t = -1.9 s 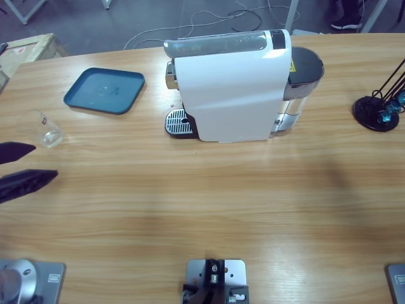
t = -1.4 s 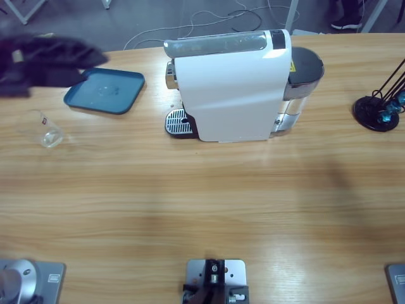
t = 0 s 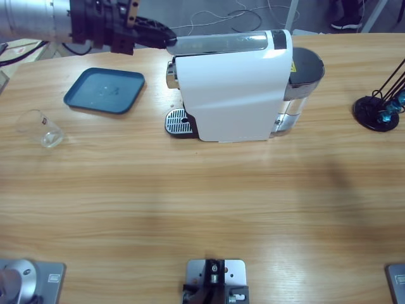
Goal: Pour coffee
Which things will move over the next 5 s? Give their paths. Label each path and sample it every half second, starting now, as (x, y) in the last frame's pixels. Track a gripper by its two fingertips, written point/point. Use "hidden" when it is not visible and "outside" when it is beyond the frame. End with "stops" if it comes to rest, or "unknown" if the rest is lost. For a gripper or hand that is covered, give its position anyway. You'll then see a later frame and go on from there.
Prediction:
silver coffee machine lid: (217, 43) (236, 31) (255, 19) (263, 14) stops
purple coffee capsule: hidden hidden hidden hidden hidden hidden (294, 16) (226, 10) (187, 20) (191, 34) hidden
left gripper: (173, 43)/(177, 39) (133, 72)/(149, 78) (92, 101)/(121, 117) (82, 121)/(114, 143) (90, 132)/(119, 156) (85, 134)/(114, 158) (76, 132)/(104, 160) (71, 131)/(99, 162) (74, 137)/(101, 169) (75, 141)/(102, 172) (75, 143)/(102, 174)
right gripper: outside outside (397, 84)/(395, 92) outside outside outside (287, 9)/(280, 33) (224, 3)/(220, 23) (189, 12)/(188, 32) (192, 27)/(190, 45) (197, 30)/(190, 54)

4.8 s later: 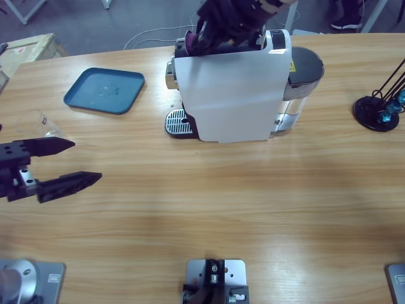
silver coffee machine lid: (263, 14) (263, 14) (262, 14) (255, 13) (239, 13) (222, 22) (213, 35) (213, 38) (213, 39) (214, 41) (215, 43)
left gripper: (75, 144)/(103, 175) (73, 142)/(101, 171) (71, 139)/(98, 168) (70, 139)/(97, 167) (70, 139)/(97, 167) (71, 143)/(97, 171) (69, 144)/(95, 172) (67, 143)/(92, 171) (67, 143)/(92, 171) (65, 141)/(90, 169) (61, 138)/(87, 165)
right gripper: (194, 35)/(192, 53) outside outside outside outside (198, 8)/(194, 13) (186, 21)/(184, 32) (188, 24)/(185, 36) (189, 27)/(187, 39) (193, 29)/(192, 42) (197, 28)/(199, 43)

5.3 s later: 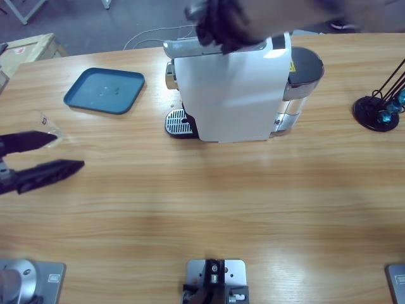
clear glass cup: (40, 129) (40, 129) (40, 129) (42, 128) (52, 126) (93, 124) (132, 111) (165, 102) (168, 110) stops
left gripper: (58, 137)/(85, 163) (0, 105)/(23, 111) (28, 123)/(50, 129) (40, 119)/(57, 122) (50, 111)/(68, 116) (88, 105)/(113, 122) (133, 91)/(152, 115) (171, 82)/(183, 110) (175, 91)/(187, 118) (175, 84)/(188, 117) (168, 85)/(186, 120)
right gripper: (200, 28)/(202, 43) (365, 131)/(326, 174) (378, 146)/(341, 186) (369, 151)/(332, 192) (367, 154)/(331, 193) (378, 152)/(342, 192) (380, 154)/(344, 193) (383, 156)/(347, 194) stops

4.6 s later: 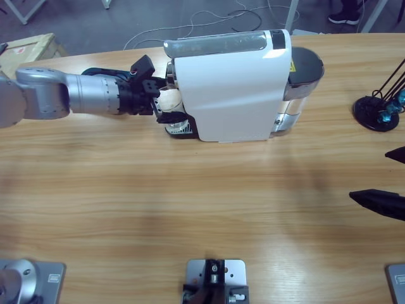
left gripper: (175, 82)/(189, 117) (166, 85)/(185, 120) (129, 88)/(153, 119) (92, 115)/(115, 148) (93, 116)/(116, 148) (97, 119)/(120, 151) (98, 120)/(121, 151) (99, 121)/(122, 152) (99, 121)/(122, 152) (97, 119)/(120, 151) (96, 118)/(118, 150)
right gripper: (385, 155)/(349, 194) (384, 154)/(348, 193) (404, 117)/(380, 153) outside (278, 15)/(277, 20) (277, 21)/(276, 25) (270, 22)/(268, 26) (262, 24)/(261, 28) (258, 30)/(258, 34) (269, 27)/(268, 32) (279, 25)/(278, 29)

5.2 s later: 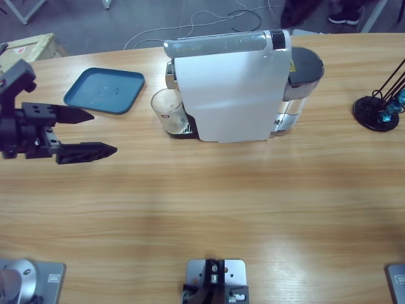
left gripper: (95, 117)/(118, 149) (91, 121)/(114, 153) (89, 123)/(111, 155) (86, 119)/(109, 151) (77, 101)/(101, 133) (72, 92)/(98, 124) (77, 73)/(98, 111) (94, 43)/(110, 85) (127, 68)/(142, 102) (155, 88)/(169, 117) (162, 91)/(175, 117)
right gripper: (283, 23)/(282, 28) (326, 88)/(323, 91) (359, 133)/(355, 136) (369, 139)/(366, 142) (368, 142)/(366, 146) (369, 146)/(366, 149) (385, 134)/(364, 156) (402, 123)/(362, 162) (388, 131)/(350, 170) (377, 138)/(339, 175) (373, 139)/(335, 176)

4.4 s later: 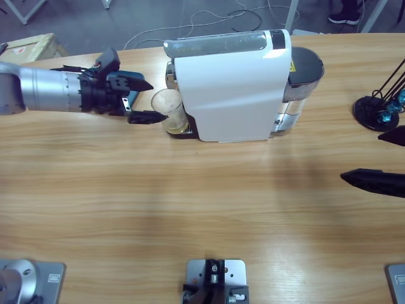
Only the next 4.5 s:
clear glass cup: (170, 111) (169, 111) (168, 111) (114, 69) (98, 69) (96, 79) stops
left gripper: (154, 87)/(168, 117) (161, 90)/(173, 117) (168, 93)/(179, 118) (109, 55)/(125, 66) (93, 56)/(110, 62) (82, 62)/(99, 66) (36, 58)/(59, 66) (26, 133)/(47, 160) (23, 137)/(44, 164) (20, 137)/(41, 166)
right gripper: (378, 137)/(340, 175) (374, 139)/(336, 176) (370, 140)/(332, 176) (366, 138)/(329, 174) (358, 140)/(321, 174) (361, 140)/(324, 173) (402, 126)/(364, 161) (404, 120)/(383, 154) (404, 122)/(379, 157) (404, 132)/(369, 169)

